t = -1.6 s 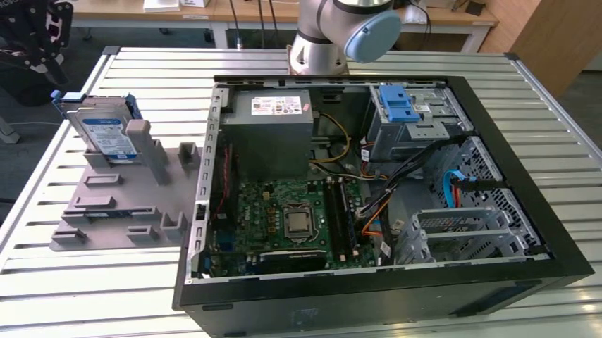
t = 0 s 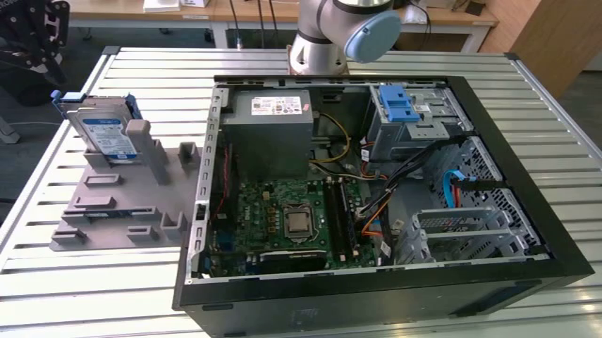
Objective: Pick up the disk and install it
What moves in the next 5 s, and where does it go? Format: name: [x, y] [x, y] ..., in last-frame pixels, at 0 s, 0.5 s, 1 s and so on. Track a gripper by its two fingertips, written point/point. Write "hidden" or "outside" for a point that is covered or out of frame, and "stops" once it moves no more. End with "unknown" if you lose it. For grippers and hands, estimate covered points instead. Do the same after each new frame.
black two-finger gripper: [62, 84]/[66, 80] [62, 84]/[65, 80] [61, 84]/[65, 80] [60, 84]/[64, 80] [59, 86]/[66, 77] [57, 89]/[68, 74] [55, 93]/[71, 72] [53, 96]/[73, 69] [54, 99]/[74, 71] [56, 101]/[76, 74] [58, 104]/[77, 78]

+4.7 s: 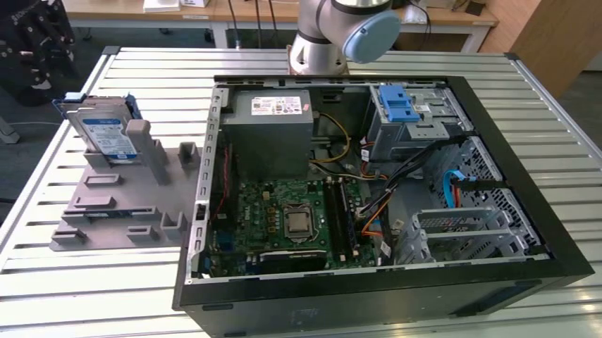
black two-finger gripper: [56, 102]/[76, 75] [59, 106]/[78, 80] [62, 109]/[79, 83] [63, 110]/[80, 85] [65, 112]/[82, 87] [67, 114]/[83, 90] [70, 117]/[85, 93] [72, 119]/[86, 95] [74, 121]/[88, 97] [76, 123]/[89, 99] [77, 125]/[90, 101]

